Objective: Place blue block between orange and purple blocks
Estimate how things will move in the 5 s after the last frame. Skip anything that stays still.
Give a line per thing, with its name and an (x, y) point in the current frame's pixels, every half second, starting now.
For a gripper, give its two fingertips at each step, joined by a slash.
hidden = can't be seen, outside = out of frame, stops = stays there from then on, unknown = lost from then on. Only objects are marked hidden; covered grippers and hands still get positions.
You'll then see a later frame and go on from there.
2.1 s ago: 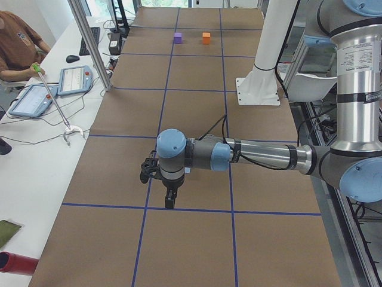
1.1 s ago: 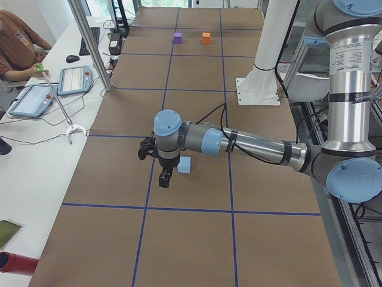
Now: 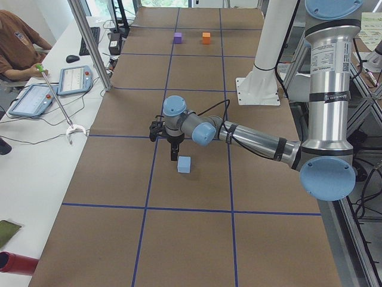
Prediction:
light blue block: (184, 164) (184, 164) (184, 164) (184, 164) (184, 153) (182, 136) (182, 116) (183, 100) (185, 85) (185, 80) (185, 84)
robot's left gripper: (175, 160)/(176, 144) (178, 164)/(180, 149) (180, 169)/(182, 155) (184, 171)/(186, 157) (186, 168)/(187, 159) (185, 150)/(187, 142) (185, 119)/(185, 111) (191, 95)/(191, 88) (188, 81)/(188, 75) (187, 85)/(187, 79) (186, 88)/(187, 82)
robot's right gripper: (198, 5)/(197, 0) (198, 5)/(197, 0) (198, 5)/(197, 0) (198, 5)/(197, 0) (198, 5)/(198, 0) (199, 5)/(198, 0) (197, 3)/outside (192, 4)/(192, 1) (186, 6)/(187, 2) (184, 11)/(185, 8) (182, 13)/(183, 9)

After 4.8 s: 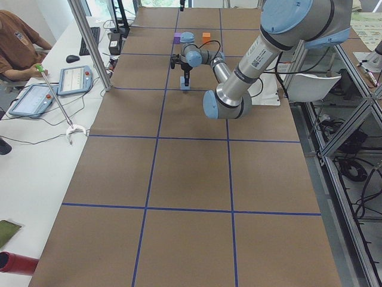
light blue block: (185, 83) (185, 85) (185, 86) (185, 86) (185, 86) (185, 86) (185, 86) (185, 86) (185, 82) (186, 78) (183, 58)
robot's left gripper: (187, 87)/(187, 81) (186, 88)/(187, 82) (183, 86)/(183, 77) (177, 89)/(177, 79) (172, 108)/(174, 97) (166, 125)/(169, 113) (163, 132)/(167, 119) (162, 135)/(166, 122) (160, 140)/(163, 126) (155, 146)/(157, 132) (148, 170)/(153, 154)
robot's right gripper: (183, 12)/(184, 9) (183, 16)/(184, 12) (186, 23)/(187, 19) (190, 34)/(191, 28) (189, 54)/(189, 48) (183, 78)/(184, 70) (184, 86)/(184, 77) (186, 89)/(186, 80) (185, 91)/(185, 85) (186, 84)/(186, 78) (186, 59)/(186, 54)

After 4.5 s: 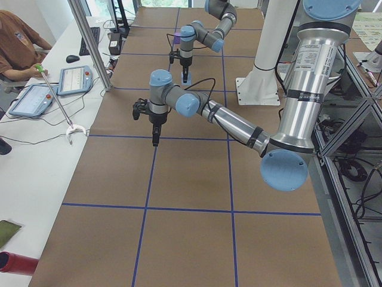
light blue block: (186, 78) (183, 58) (181, 37) (182, 26) (188, 28) (192, 37) stops
robot's left gripper: (155, 146)/(157, 132) (148, 170)/(153, 154) (146, 192)/(152, 174) (147, 197)/(153, 179) (147, 197)/(153, 178) (145, 196)/(152, 177) (145, 194)/(151, 176) (145, 195)/(151, 177) (144, 195)/(151, 177) (143, 195)/(151, 177) (149, 204)/(158, 186)
robot's right gripper: (186, 84)/(186, 78) (186, 59)/(186, 54) (178, 38)/(177, 34) (183, 28)/(183, 24) (187, 33)/(187, 29) (192, 40)/(192, 36) (192, 41)/(192, 37) (192, 42)/(192, 38) (190, 39)/(191, 33) (186, 24)/(187, 18) (190, 13)/(189, 8)

